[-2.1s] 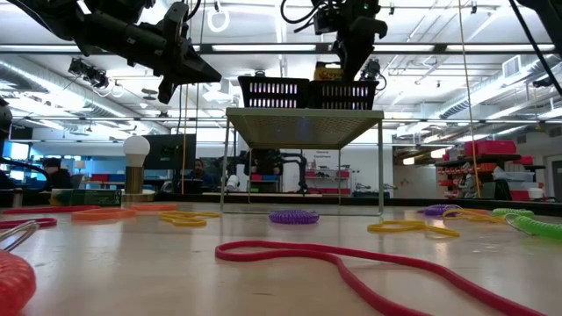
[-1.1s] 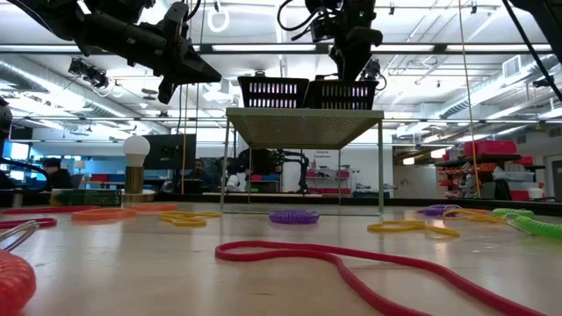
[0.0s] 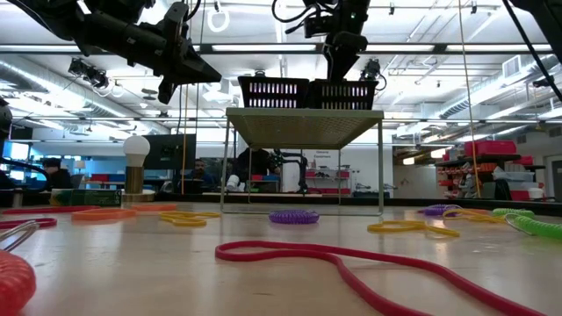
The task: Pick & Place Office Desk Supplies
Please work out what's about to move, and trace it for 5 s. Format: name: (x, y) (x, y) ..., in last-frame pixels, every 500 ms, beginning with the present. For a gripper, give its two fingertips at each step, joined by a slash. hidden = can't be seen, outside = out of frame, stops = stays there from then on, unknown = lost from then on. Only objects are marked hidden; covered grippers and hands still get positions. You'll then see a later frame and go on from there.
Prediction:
orange spiral wrist coil: (104, 214) (104, 214) (104, 214) (103, 213) (98, 209) (93, 204) (91, 202) (101, 214) stops
robot's left gripper: (221, 79)/(221, 78) (221, 78)/(221, 78) (223, 72)/(223, 72) (204, 87)/(204, 87) (107, 148)/(110, 143) (95, 214)/(107, 211) (114, 172)/(114, 172) (153, 84)/(153, 84) (116, 188)/(118, 185) (114, 215)/(118, 212) (112, 200)/(113, 198)
robot's right gripper: (333, 89)/(330, 88) (332, 66)/(329, 63) (352, 28)/(354, 30) (375, 34)/(375, 34) (389, 49)/(389, 49) (373, 54)/(374, 54) stops

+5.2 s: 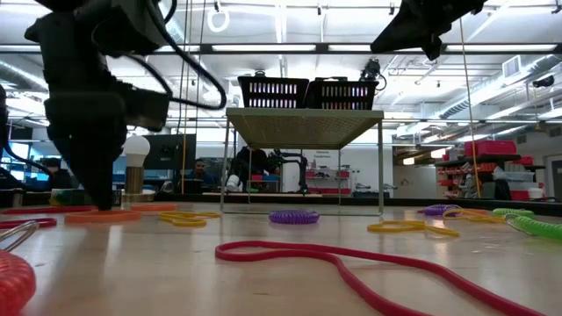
orange spiral wrist coil: (103, 216) (104, 216) (140, 136) (186, 73) (242, 61) (270, 79) hidden hidden hidden hidden hidden
robot's left gripper: (105, 211)/(105, 210) (103, 218)/(103, 218) (136, 142)/(136, 141) (204, 60)/(204, 60) (236, 51)/(237, 50) (279, 87)/(279, 87) (285, 108)/(290, 106) (277, 97)/(284, 94) (273, 110)/(280, 106) (275, 109)/(282, 104) (282, 75)/(282, 75)

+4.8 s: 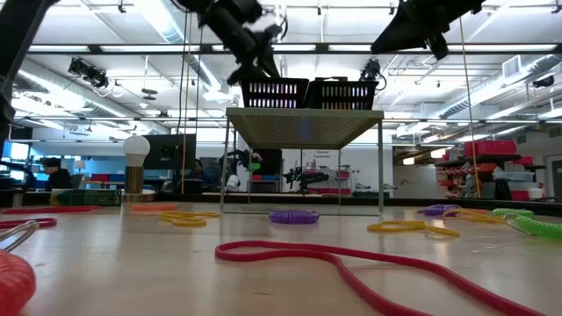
purple spiral wrist coil: (443, 210) (443, 210) (443, 210) (443, 210) (443, 210) (443, 210) (443, 210) (443, 210) (439, 199) (432, 143) (374, 59)
robot's left gripper: (276, 86)/(282, 80) (286, 62)/(286, 62) (260, 60)/(261, 59) (263, 50)/(264, 49) (260, 56)/(260, 54) (248, 88)/(248, 87) (243, 103)/(243, 103) (238, 110)/(238, 109) (237, 112)/(238, 111) (235, 108)/(235, 107) (226, 115)/(226, 114)
robot's right gripper: (371, 52)/(372, 52) (370, 52)/(370, 53) (374, 62)/(374, 63) (388, 76)/(388, 77) (458, 131)/(458, 131) (451, 191)/(453, 193) (440, 194)/(452, 199) (443, 209)/(460, 215) (447, 213)/(452, 214) (447, 159)/(449, 159) (380, 57)/(382, 58)

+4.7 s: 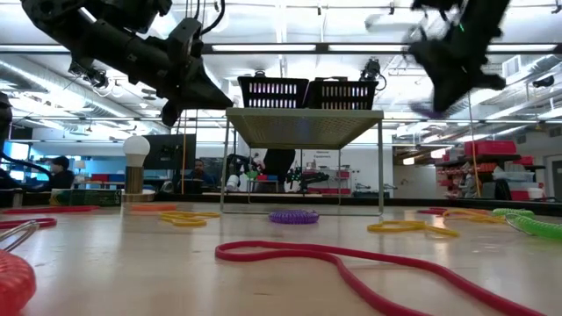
purple spiral wrist coil: (429, 111) (337, 25) hidden hidden hidden hidden hidden hidden hidden hidden hidden
robot's left gripper: (232, 107)/(232, 106) (225, 116)/(225, 115) (226, 114)/(227, 113) (229, 107)/(230, 107) (241, 82)/(241, 81) (240, 48)/(240, 47) (122, 116)/(123, 113) outside outside outside (104, 169)/(104, 169)
robot's right gripper: (433, 118)/(434, 119) (340, 35)/(341, 36) (293, 77)/(296, 78) (287, 75)/(298, 80) (316, 32)/(316, 32) (361, 30)/(361, 31) (367, 36)/(367, 37) stops

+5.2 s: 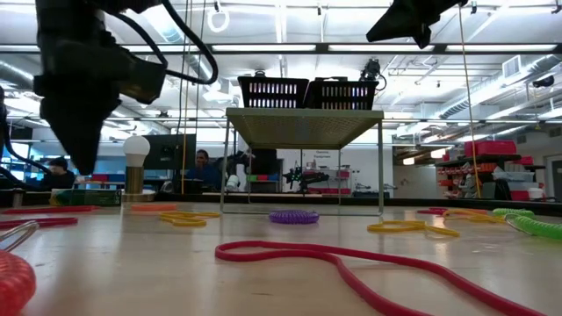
red rubber band: (35, 222) (38, 217) (42, 212) (74, 155) (170, 19) (244, 46) hidden hidden hidden hidden hidden
robot's left gripper: (85, 174)/(87, 173) (64, 212)/(62, 212) (55, 225)/(52, 226) (126, 105)/(126, 104) outside (251, 8)/(251, 8) (280, 84)/(280, 84) (281, 100)/(281, 99) (275, 105)/(280, 102) (268, 66)/(269, 65) (245, 61)/(245, 61)
robot's right gripper: (367, 39)/(368, 40) (367, 38)/(367, 39) (367, 38)/(367, 39) (367, 38)/(367, 39) (366, 37)/(366, 38) (364, 33)/(364, 34) (364, 33)/(364, 34) (364, 33)/(364, 34) (364, 34)/(364, 34) (367, 36)/(367, 37) (377, 51)/(377, 52)

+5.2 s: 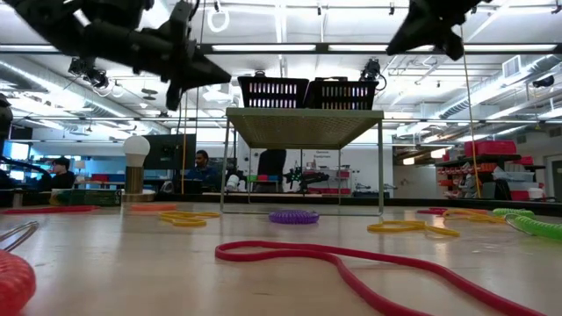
yellow rubber band: (412, 228) (412, 228) (412, 228) (412, 228) (412, 228) (412, 228) (412, 228) (411, 226) (416, 219) (426, 165) (431, 58)
robot's right gripper: (387, 55)/(388, 55) (432, 92)/(433, 93) (497, 110)/(508, 123) (503, 152)/(518, 162) (434, 170)/(432, 178) (393, 181)/(403, 191) (407, 228)/(412, 230) (409, 231)/(408, 230) (404, 230)/(403, 230) (420, 139)/(420, 140) (407, 22)/(407, 23)

